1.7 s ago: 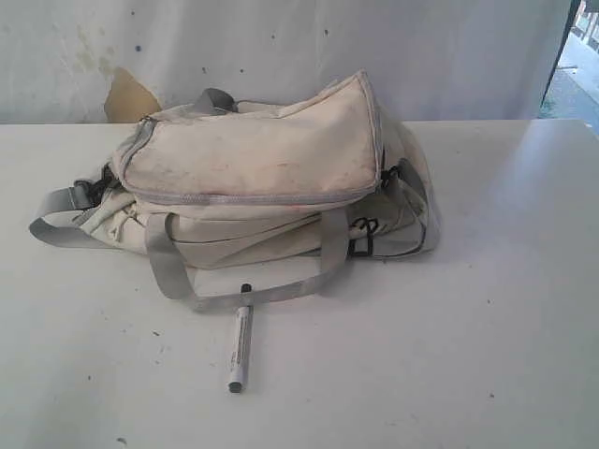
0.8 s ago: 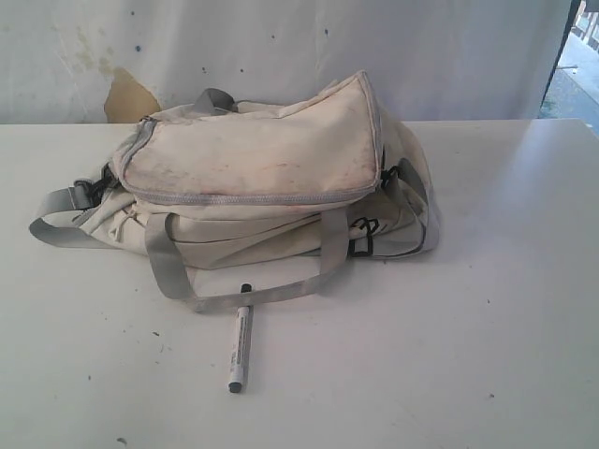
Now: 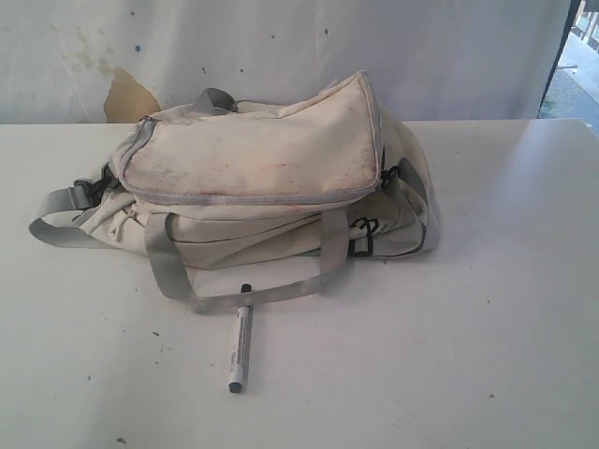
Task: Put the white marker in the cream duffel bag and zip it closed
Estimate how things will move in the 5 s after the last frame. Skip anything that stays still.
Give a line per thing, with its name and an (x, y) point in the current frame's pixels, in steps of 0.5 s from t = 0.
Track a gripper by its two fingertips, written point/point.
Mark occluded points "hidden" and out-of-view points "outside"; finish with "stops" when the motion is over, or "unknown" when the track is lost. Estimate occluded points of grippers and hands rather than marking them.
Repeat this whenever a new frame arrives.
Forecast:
cream duffel bag: (262, 182) (262, 182) (262, 182) (262, 182) (262, 182) (262, 182) (262, 183) (250, 175) (235, 166) (221, 133) (233, 123)
white marker with black cap: (241, 339) (241, 339) (241, 339) (241, 339) (241, 339) (241, 339) (244, 339) (243, 323) (242, 302) (247, 298) (249, 308)
robot's left gripper: outside outside outside/(15, 150) (21, 151)/(84, 126) (87, 159)/(131, 127) (109, 172)/(148, 141) (128, 172)/(155, 157) (138, 107)/(146, 102) (132, 66)/(139, 61) outside (113, 16)/(121, 12)
robot's right gripper: outside (597, 162)/outside (487, 164)/(544, 182) (397, 178)/(448, 190) (374, 194)/(418, 218) (347, 178)/(387, 203) (344, 192)/(369, 204) (347, 144)/(351, 146) (328, 138)/(332, 140) (358, 67)/(362, 69) (405, 45)/(409, 47)

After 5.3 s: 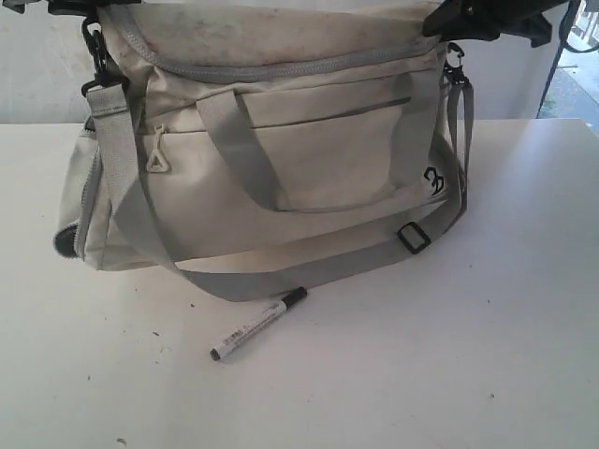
cream duffel bag: (253, 132) (255, 184) (257, 198) (259, 211) (259, 214) stops
white marker with black cap: (259, 324) (281, 346) (284, 349) (288, 353) (289, 354) (290, 355) (291, 357) (292, 357) stops
robot's left gripper: (127, 19)/(135, 15) (126, 99)/(134, 96) (120, 183)/(128, 180) (86, 194)/(137, 181) (57, 168)/(105, 130) (94, 193)/(124, 143) (110, 190)/(119, 161) (94, 149)/(97, 145) (96, 104)/(100, 102) (118, 112)/(121, 111) (150, 125)/(167, 125)
robot's right gripper: (429, 32)/(433, 35) (412, 77)/(416, 80) (382, 131)/(407, 142) (383, 125)/(414, 137) (380, 128)/(412, 141) (378, 142)/(409, 155) (379, 144)/(410, 157) (403, 140)/(424, 146) (404, 150)/(406, 151) (393, 153)/(395, 153) (387, 153)/(389, 154)

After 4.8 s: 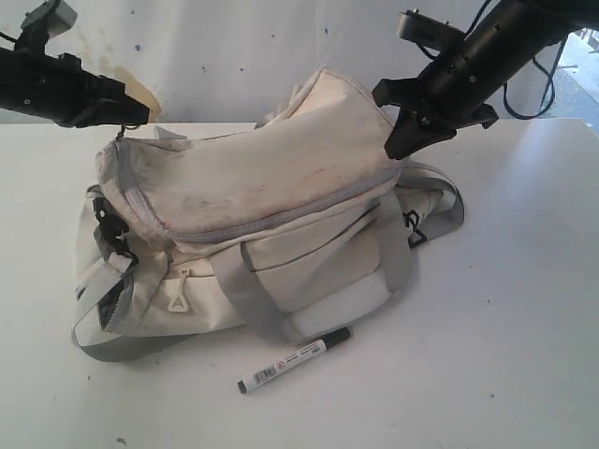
robot's left gripper: (147, 120)/(151, 119) (147, 129)/(175, 130) (110, 139)/(153, 126) (101, 175)/(136, 140) (121, 163)/(130, 148) (137, 143)/(138, 141) (143, 138)/(145, 136) (139, 138)/(140, 136) (135, 142)/(137, 139) (129, 150)/(131, 147) (124, 151)/(125, 148)
robot's right gripper: (388, 154)/(391, 154) (386, 153)/(388, 154) (344, 157)/(367, 157) (310, 148)/(337, 147) (271, 149)/(298, 145) (202, 149)/(240, 139) (138, 172)/(166, 145) (153, 173)/(164, 162) (152, 166)/(157, 163) (166, 208)/(172, 206) (196, 205)/(202, 203)

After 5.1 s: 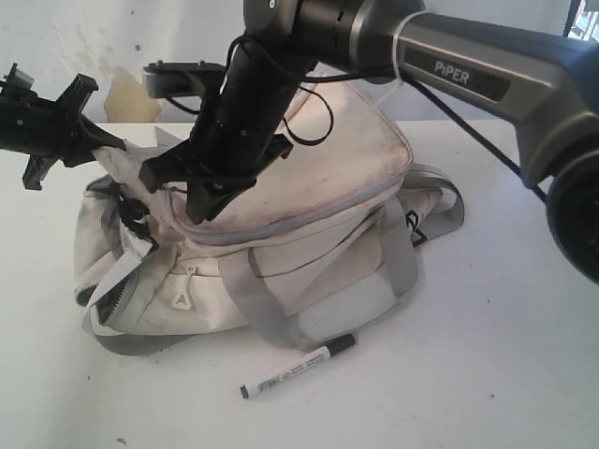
cream duffel bag: (258, 217) (250, 218) (241, 220) (239, 220) stops
robot's left gripper: (123, 151)/(125, 148) (117, 152)/(118, 150) (102, 156)/(104, 154) (98, 168)/(100, 166) (100, 170)/(102, 168) (100, 172)/(102, 170) (85, 183)/(110, 158) (19, 128)/(59, 102) (57, 205)/(87, 181) (144, 270)/(173, 243) (153, 260)/(180, 232)
robot's right gripper: (188, 220)/(195, 218) (195, 256)/(202, 253) (250, 263)/(257, 260) (340, 241)/(346, 237) (414, 181)/(420, 178) (422, 178)/(433, 174) (393, 185)/(445, 172) (407, 238)/(445, 228) (419, 274)/(457, 263) (416, 273)/(454, 262) (415, 269)/(452, 258)

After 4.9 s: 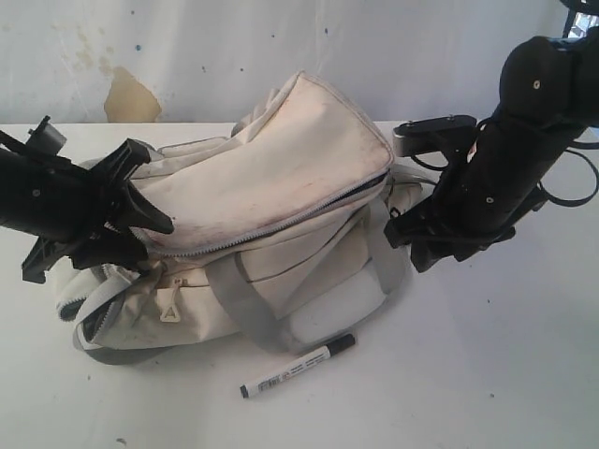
cream duffel bag: (237, 224) (238, 224) (242, 226) (242, 226) (240, 225) (230, 212) (223, 204) stops
robot's left gripper: (151, 255)/(178, 227) (179, 246)/(180, 244) (191, 250)/(198, 241) (192, 260)/(204, 243) (209, 187)/(210, 184) (166, 123)/(167, 120) (151, 69)/(152, 67) (155, 55)/(155, 53) stops
robot's right gripper: (415, 269)/(452, 258) (414, 268)/(452, 258) (415, 268)/(452, 258) (415, 268)/(452, 258) (415, 268)/(452, 258) (414, 269)/(451, 258) (330, 300)/(346, 273) (295, 367)/(306, 334) (274, 359)/(284, 322) (275, 377)/(282, 350) (278, 391)/(282, 378)

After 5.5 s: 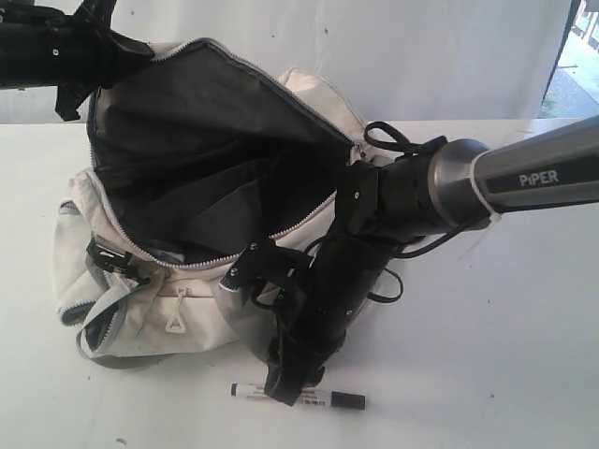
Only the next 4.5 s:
cream duffel bag: (222, 201) (222, 201) (222, 201) (222, 201) (222, 201) (223, 202) (224, 205) (225, 208) (229, 215) (233, 222)
white marker with black cap: (298, 396) (298, 398) (298, 398) (299, 394) (285, 359) (261, 294) (257, 265) (255, 242) stops
robot's left gripper: (154, 55)/(155, 53) (154, 55)/(155, 53) (154, 55)/(155, 54) (154, 55)/(155, 54) (154, 55)/(155, 54) (157, 55)/(158, 53) (162, 58)/(163, 56) (169, 77)/(170, 75) (185, 138)/(191, 135) (157, 168)/(206, 144)
robot's right gripper: (271, 400)/(285, 365) (258, 370)/(274, 333) (279, 408)/(293, 367) (291, 415)/(300, 384) (294, 401)/(298, 388) (217, 208)/(224, 195) (206, 178)/(242, 141) (219, 208)/(243, 192) (300, 216)/(320, 211) (336, 200)/(375, 195)

